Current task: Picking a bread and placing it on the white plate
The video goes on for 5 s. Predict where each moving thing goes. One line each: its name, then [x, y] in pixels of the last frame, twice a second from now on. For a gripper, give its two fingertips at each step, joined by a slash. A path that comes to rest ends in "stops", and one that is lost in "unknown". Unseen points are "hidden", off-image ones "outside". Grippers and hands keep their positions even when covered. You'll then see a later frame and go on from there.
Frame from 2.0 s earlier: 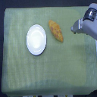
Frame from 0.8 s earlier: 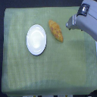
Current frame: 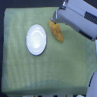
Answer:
golden bread roll: [56, 31] [56, 31] [56, 31] [56, 31] [56, 31] [56, 31] [56, 30] [56, 30] [56, 30] [57, 29] [56, 29]
robot gripper: [55, 23]/[67, 24] [51, 23]/[62, 25] [49, 25]/[59, 26] [49, 24]/[60, 26] [49, 25]/[59, 27] [49, 26]/[58, 28] [49, 25]/[58, 27] [50, 24]/[57, 25] [52, 23]/[57, 24] [53, 22]/[57, 23] [52, 21]/[56, 22]

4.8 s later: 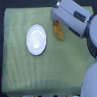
golden bread roll: [58, 29] [53, 29] [45, 31] [36, 40] [34, 42] [34, 41] [35, 41] stops
robot gripper: [54, 22]/[57, 22] [49, 21]/[53, 21] [40, 23]/[44, 23] [32, 32]/[36, 32] [29, 34]/[33, 34] [29, 34]/[34, 34] [29, 33]/[36, 33] [29, 32]/[40, 33] [32, 27]/[44, 28] [39, 24]/[50, 25] [50, 24]/[62, 25]

